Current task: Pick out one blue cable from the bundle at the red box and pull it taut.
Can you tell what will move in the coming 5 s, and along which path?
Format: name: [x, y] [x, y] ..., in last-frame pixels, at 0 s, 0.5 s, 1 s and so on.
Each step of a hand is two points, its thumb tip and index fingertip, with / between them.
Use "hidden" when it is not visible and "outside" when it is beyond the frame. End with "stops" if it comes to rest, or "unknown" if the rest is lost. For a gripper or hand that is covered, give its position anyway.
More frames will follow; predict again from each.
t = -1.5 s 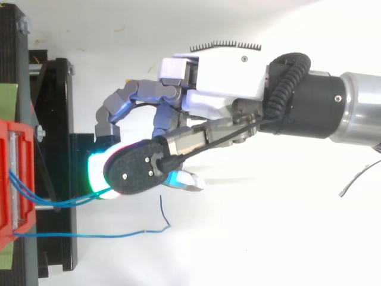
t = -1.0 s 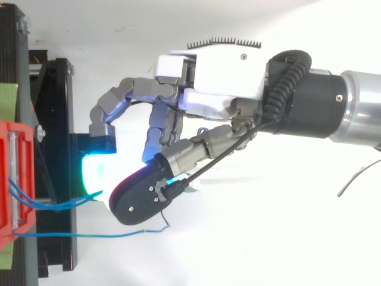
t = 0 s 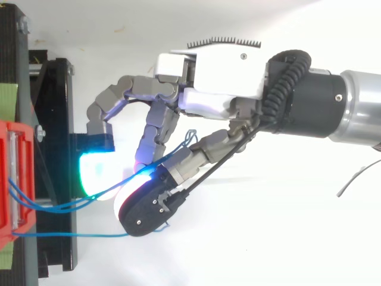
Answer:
blue cable: [109, 189] [108, 185] [107, 180] [106, 176] [108, 177] [110, 175] [109, 176] [108, 175] [111, 176] stops
blue cable: [101, 194] [101, 189] [100, 184] [100, 181] [101, 181] [101, 179] [101, 180] [101, 179] [101, 180] [102, 181] [102, 187]
five-fingered robot hand: [124, 226]/[98, 196] [119, 220]/[100, 195] [115, 214]/[102, 194] [113, 212]/[104, 194] [116, 214]/[105, 194] [112, 206]/[104, 194] [113, 211]/[107, 194] [116, 213]/[108, 193] [117, 213]/[106, 194] [112, 209]/[109, 192] [119, 218]/[110, 192]

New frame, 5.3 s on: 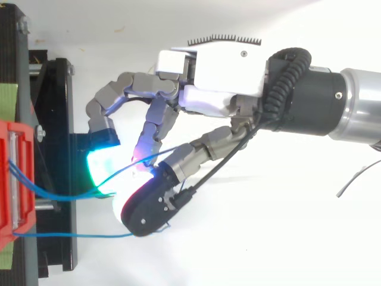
blue cable: [108, 180] [108, 179] [107, 179] [108, 180] [110, 177] [113, 178] [116, 179] [116, 183] [113, 189] [115, 187] [115, 186]
blue cable: [104, 194] [105, 198] [105, 202] [106, 204] [107, 203] [106, 203] [105, 202] [90, 215] [71, 234] [73, 235] [69, 233]
five-fingered robot hand: [127, 226]/[110, 192] [129, 230]/[112, 193] [130, 234]/[113, 194] [131, 235]/[109, 198] [128, 231]/[104, 198] [122, 219]/[103, 198] [115, 211]/[101, 198] [121, 213]/[107, 197] [137, 218]/[119, 195] [142, 210]/[126, 196] [145, 208]/[122, 200]

